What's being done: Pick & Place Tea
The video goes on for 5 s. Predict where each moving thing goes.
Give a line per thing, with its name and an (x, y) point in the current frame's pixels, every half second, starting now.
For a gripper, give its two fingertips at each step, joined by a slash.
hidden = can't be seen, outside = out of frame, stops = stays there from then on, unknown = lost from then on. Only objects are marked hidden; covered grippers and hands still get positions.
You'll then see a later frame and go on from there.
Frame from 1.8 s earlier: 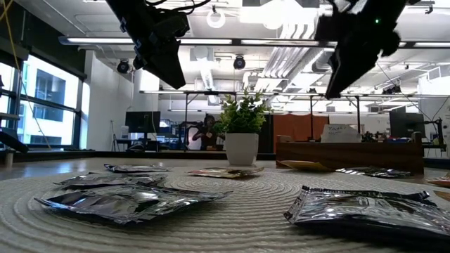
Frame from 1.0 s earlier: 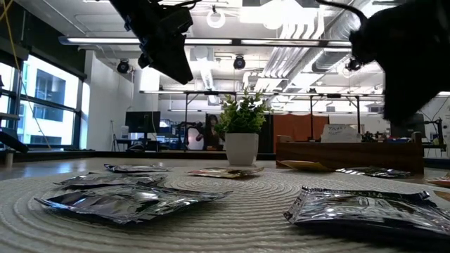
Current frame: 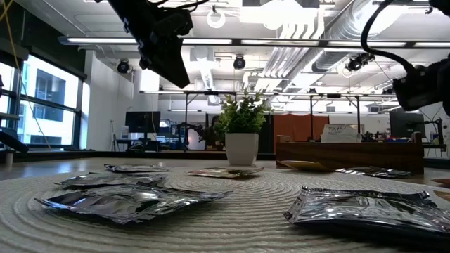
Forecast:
orange tea packet: (443, 182) (411, 141) (377, 110) (394, 135) (391, 141) (391, 146) stops
orange tea packet: (445, 195) (445, 195) (445, 195) (445, 195) (445, 195) (445, 195) (445, 195) (445, 195) (439, 171) (430, 141) (422, 111)
orange tea packet: (226, 172) (226, 172) (226, 172) (226, 172) (226, 172) (226, 172) (226, 172) (226, 172) (223, 172) (219, 172) (215, 172)
black foil tea packet: (371, 212) (371, 212) (371, 212) (371, 212) (371, 212) (371, 212) (371, 212) (371, 212) (373, 209) (374, 205) (376, 200)
black foil tea packet: (132, 202) (132, 202) (132, 202) (132, 202) (132, 202) (132, 202) (132, 202) (132, 202) (140, 202) (151, 201) (161, 200)
black foil tea packet: (137, 169) (137, 169) (137, 169) (137, 169) (137, 169) (137, 169) (137, 169) (137, 169) (134, 169) (129, 169) (125, 169)
robot's left gripper: (184, 86)/(188, 83) (184, 86)/(188, 83) (184, 86)/(188, 83) (184, 86)/(188, 83) (184, 86)/(188, 83) (177, 98)/(181, 95) (177, 107)/(181, 105) stops
robot's right gripper: outside (415, 138)/(415, 138) (374, 102)/(374, 102) (391, 125)/(391, 125) (389, 126)/(388, 120) (309, 73)/(307, 77) (422, 123)/(402, 132) outside outside outside (440, 127)/(434, 126)

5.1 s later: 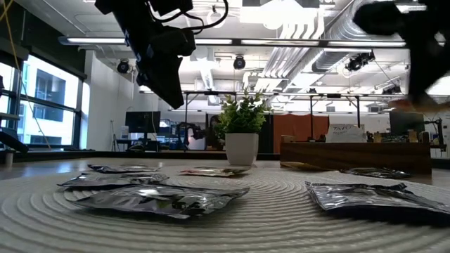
orange tea packet: (420, 105) (400, 103) (402, 131) (398, 136) (397, 144) (397, 150) stops
robot's right gripper: (410, 100)/(409, 100) (388, 100)/(388, 100) (396, 124)/(396, 124) (398, 129)/(394, 129) (390, 127)/(374, 125) (364, 117)/(357, 112) (289, 128)/(290, 129) (310, 167)/(308, 165) (292, 139)/(289, 139) (322, 158)/(311, 155) (329, 182)/(317, 178)

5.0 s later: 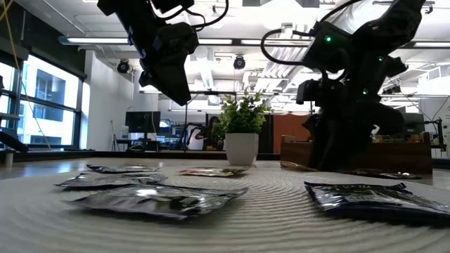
orange tea packet: (304, 167) (309, 164) (348, 147) (387, 129) (397, 134) (398, 146) stops
orange tea packet: (213, 171) (206, 172) (206, 172) (206, 172) (206, 172) (206, 172) (206, 172) (212, 171) (220, 170) (225, 167) (229, 148)
black foil tea packet: (375, 200) (371, 202) (371, 202) (371, 202) (371, 202) (371, 202) (371, 202) (386, 199) (403, 194) (405, 183) (413, 186)
black foil tea packet: (382, 174) (382, 174) (382, 174) (382, 174) (382, 174) (382, 174) (382, 174) (382, 173) (379, 172) (361, 170) (373, 171)
black foil tea packet: (160, 201) (142, 202) (142, 202) (142, 202) (142, 202) (142, 202) (142, 202) (182, 203) (241, 203) (333, 195) (314, 200)
black foil tea packet: (112, 181) (98, 183) (98, 183) (98, 183) (98, 183) (98, 183) (98, 183) (120, 184) (149, 185) (189, 186) (165, 186)
round woven placemat: (215, 200) (210, 200) (210, 200) (210, 200) (210, 200) (210, 200) (210, 200) (220, 201) (235, 201) (253, 201) (246, 202)
robot's left gripper: (184, 103)/(188, 99) (184, 103)/(189, 100) (184, 103)/(188, 100) (184, 103)/(188, 100) (184, 103)/(189, 100) (184, 103)/(189, 100) (173, 105)/(174, 96) (175, 146)/(182, 138) (186, 176)/(195, 169) (188, 176)/(196, 169) (183, 179)/(190, 173)
robot's right gripper: (329, 182)/(317, 178) (320, 166)/(319, 166) (378, 100)/(376, 100) (405, 115)/(404, 114) (403, 124)/(400, 123) (407, 129)/(391, 124) (317, 99)/(306, 98) (254, 139)/(252, 142) (242, 169)/(251, 177) (239, 165)/(246, 172) (248, 144)/(248, 145)

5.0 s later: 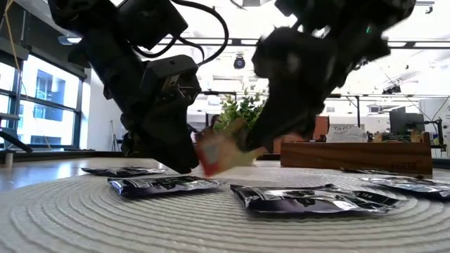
orange tea packet: (229, 148) (336, 129) (400, 123) (398, 138) (397, 149) hidden hidden hidden hidden (397, 149) (397, 149)
black foil tea packet: (413, 186) (414, 187) (415, 187) (416, 187) (416, 188) (416, 190) (415, 191) (414, 189) (386, 169) (311, 124) (308, 123)
black foil tea packet: (314, 200) (317, 200) (319, 200) (320, 200) (316, 200) (305, 202) (295, 203) (292, 203) (304, 201) (321, 198) (321, 198)
black foil tea packet: (165, 186) (167, 186) (170, 186) (172, 186) (169, 186) (160, 186) (151, 186) (152, 186) (164, 186) (171, 186) (171, 186)
black foil tea packet: (124, 171) (128, 171) (131, 171) (134, 171) (132, 171) (129, 171) stops
robot's left gripper: (183, 179)/(190, 173) (188, 176)/(195, 170) (191, 174)/(199, 167) (195, 171)/(204, 164) (199, 168)/(207, 160) (214, 151)/(220, 141) stops
robot's right gripper: (248, 144)/(248, 145) (378, 90)/(378, 90) (414, 114)/(414, 114) (407, 115)/(404, 114) (366, 97)/(360, 101) (400, 169)/(381, 172) (418, 176)/(396, 178) (426, 218)/(408, 214) (335, 127)/(334, 127) (310, 108)/(310, 108) (302, 114)/(302, 114)

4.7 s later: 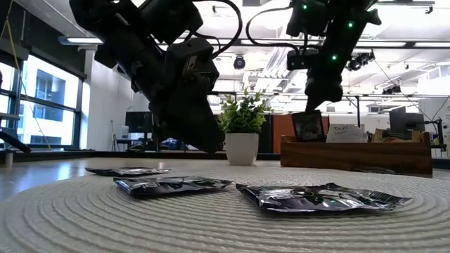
black foil tea packet: (308, 126) (308, 120) (307, 120) (310, 136) (311, 143) stops
black foil tea packet: (373, 171) (373, 171) (373, 171) (373, 171) (373, 171) (373, 171) (373, 171) (369, 170) (317, 125) (300, 115) (300, 125)
black foil tea packet: (321, 198) (321, 198) (321, 198) (321, 198) (321, 198) (321, 198) (321, 198) (317, 199) (311, 201) stops
black foil tea packet: (171, 186) (171, 186) (171, 186) (171, 186) (171, 186) (171, 186) (171, 186) (166, 186) (159, 187) stops
robot's right gripper: (306, 112)/(306, 112) (306, 111)/(306, 111) (308, 106)/(308, 106) (310, 120)/(310, 120) (302, 112)/(303, 109) (339, 121)/(334, 120) (382, 171)/(361, 165) (387, 189)/(369, 185) (306, 130)/(305, 129) (281, 110)/(281, 110) (287, 125)/(287, 126)

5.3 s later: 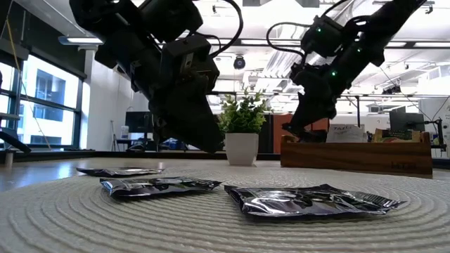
black foil tea packet: (301, 133) (303, 135) (305, 137) (307, 140) (307, 145) (307, 147) (307, 147) (307, 147) (307, 147) hidden (307, 147)
black foil tea packet: (311, 201) (311, 201) (311, 201) (311, 201) (311, 201) (311, 201) (311, 201) (321, 202) (334, 202) (314, 140) (311, 121)
black foil tea packet: (158, 187) (158, 187) (158, 187) (158, 187) (158, 187) (158, 187) (158, 187) (158, 188) (158, 189) (186, 187) (186, 187)
black foil tea packet: (120, 172) (120, 172) (120, 172) (120, 172) (120, 172) (120, 172) (120, 172) (120, 172) (120, 173) (130, 172) (130, 172)
round woven placemat: (243, 202) (243, 202) (243, 202) (243, 202) (243, 202) (243, 202) (243, 202) (244, 203) (245, 204) (256, 203) (256, 203)
robot's right gripper: (288, 129)/(289, 130) (288, 115)/(290, 116) (299, 122)/(299, 122) (304, 130)/(304, 130) (285, 106)/(285, 106) (272, 79)/(272, 79) (313, 143)/(297, 153) (341, 217)/(317, 214) (334, 210)/(330, 210) (323, 117)/(323, 117) (316, 106)/(316, 106)

